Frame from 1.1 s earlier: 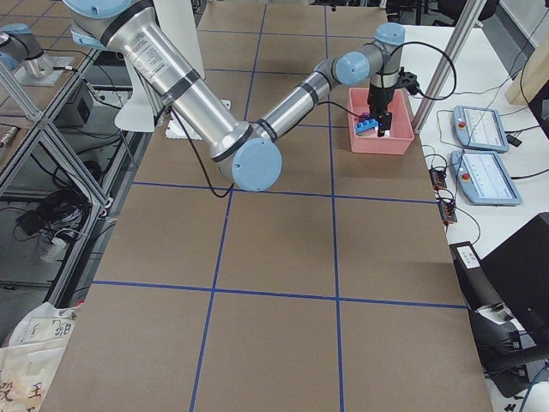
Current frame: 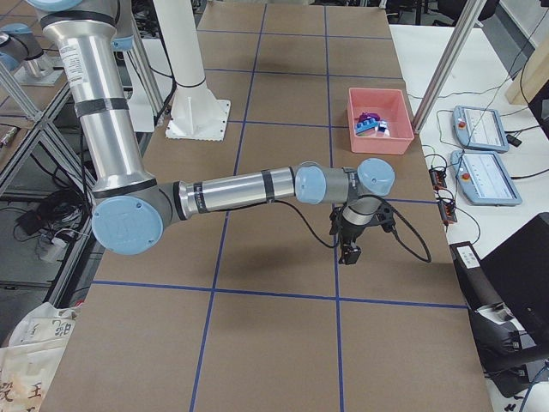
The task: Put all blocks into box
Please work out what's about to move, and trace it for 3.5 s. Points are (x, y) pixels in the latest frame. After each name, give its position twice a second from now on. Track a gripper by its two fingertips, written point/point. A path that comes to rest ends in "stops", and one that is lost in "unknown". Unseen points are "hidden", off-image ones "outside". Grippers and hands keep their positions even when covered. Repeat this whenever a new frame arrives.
robot's right gripper: (333, 235)/(342, 261) (311, 256)/(315, 285) (284, 248)/(284, 278) (284, 255)/(284, 286) (286, 261)/(285, 292) stops

